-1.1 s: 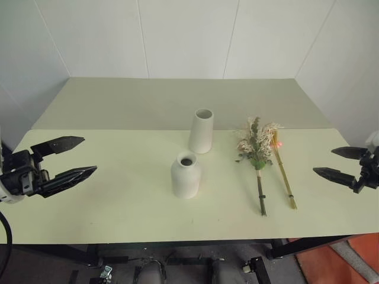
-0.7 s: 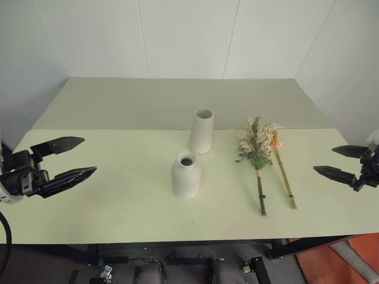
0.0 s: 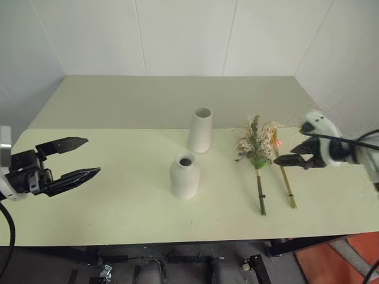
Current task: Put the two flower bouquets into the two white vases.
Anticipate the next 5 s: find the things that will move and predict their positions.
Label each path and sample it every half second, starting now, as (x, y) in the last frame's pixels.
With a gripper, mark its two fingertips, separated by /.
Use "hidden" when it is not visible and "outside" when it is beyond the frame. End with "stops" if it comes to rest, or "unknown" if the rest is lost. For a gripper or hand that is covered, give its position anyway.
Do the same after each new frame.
yellow wheat bouquet with pink flowers: (281, 163) (286, 149) (295, 104) (304, 58) (285, 23) (242, 19) (219, 27) (204, 42) (195, 76) (207, 78) (207, 78)
left gripper: (88, 140)/(101, 169) (86, 144)/(99, 173) (86, 143)/(99, 172) (85, 141)/(99, 170) (82, 138)/(98, 168) (79, 140)/(96, 169) (75, 141)/(93, 170) (74, 140)/(92, 170) (74, 138)/(92, 169) (82, 138)/(99, 169) (91, 144)/(106, 173)
right gripper: (290, 151)/(273, 161) (287, 144)/(273, 151) (296, 112)/(286, 116) (304, 79)/(298, 81) (276, 45)/(272, 45) (232, 36)/(228, 34) (210, 48)/(205, 47) (196, 74)/(192, 73) (210, 89)/(191, 99) (268, 96)/(244, 110) (274, 158)/(254, 168)

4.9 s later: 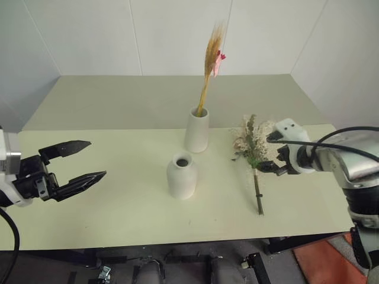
pink rose bouquet with dried foliage: (252, 155) (254, 155) (263, 130) (304, 65) (276, 31) (237, 35) (216, 53) (219, 83) (214, 120) stops
left gripper: (91, 143)/(107, 172) (90, 147)/(105, 175) (88, 147)/(104, 175) (86, 145)/(102, 173) (80, 141)/(96, 170) (77, 143)/(92, 172) (78, 144)/(94, 175) (76, 144)/(93, 174) (78, 143)/(95, 173) (76, 142)/(92, 172) (72, 141)/(89, 170)
right gripper: (276, 157)/(255, 167) (262, 166)/(252, 171) (268, 148)/(264, 150) (298, 97)/(294, 98) (253, 63)/(247, 64) (211, 84)/(206, 87) (191, 104)/(186, 106) (189, 134)/(181, 144) (204, 145)/(185, 167) (277, 140)/(264, 165) (336, 137)/(327, 163)

